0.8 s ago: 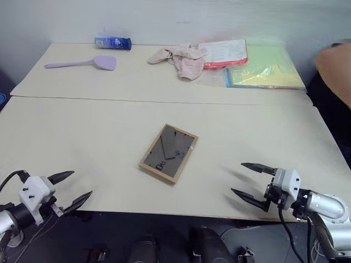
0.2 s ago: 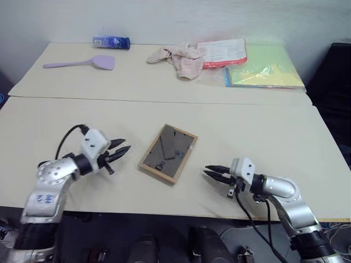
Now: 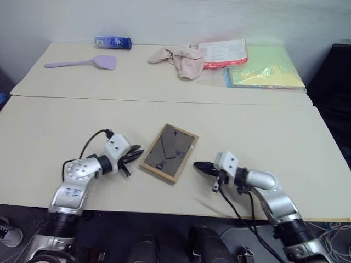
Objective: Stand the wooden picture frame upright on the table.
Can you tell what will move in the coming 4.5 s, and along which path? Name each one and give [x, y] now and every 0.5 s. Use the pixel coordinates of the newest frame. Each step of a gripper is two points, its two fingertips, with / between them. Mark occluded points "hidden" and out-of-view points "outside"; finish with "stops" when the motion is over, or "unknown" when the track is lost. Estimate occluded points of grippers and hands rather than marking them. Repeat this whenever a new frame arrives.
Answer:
wooden picture frame: [169, 153] [172, 156] [172, 155] [172, 153] [172, 146] [173, 141] [167, 146] [174, 140] [180, 134] [186, 129]
left gripper: [141, 146]/[144, 150] [150, 162]/[152, 167] [154, 167]/[157, 165] [163, 169]/[167, 165] [168, 166]/[171, 163] [168, 164]/[171, 162] [161, 165]/[163, 163] [146, 157]/[151, 164] [130, 150]/[139, 165] [124, 147]/[134, 172]
right gripper: [194, 163]/[194, 165] [191, 153]/[191, 155] [192, 160]/[192, 161] [192, 162]/[192, 163] [191, 141]/[187, 154] [178, 131]/[169, 153] [196, 128]/[192, 159] [195, 133]/[191, 155] [193, 139]/[190, 150] [191, 142]/[188, 145]

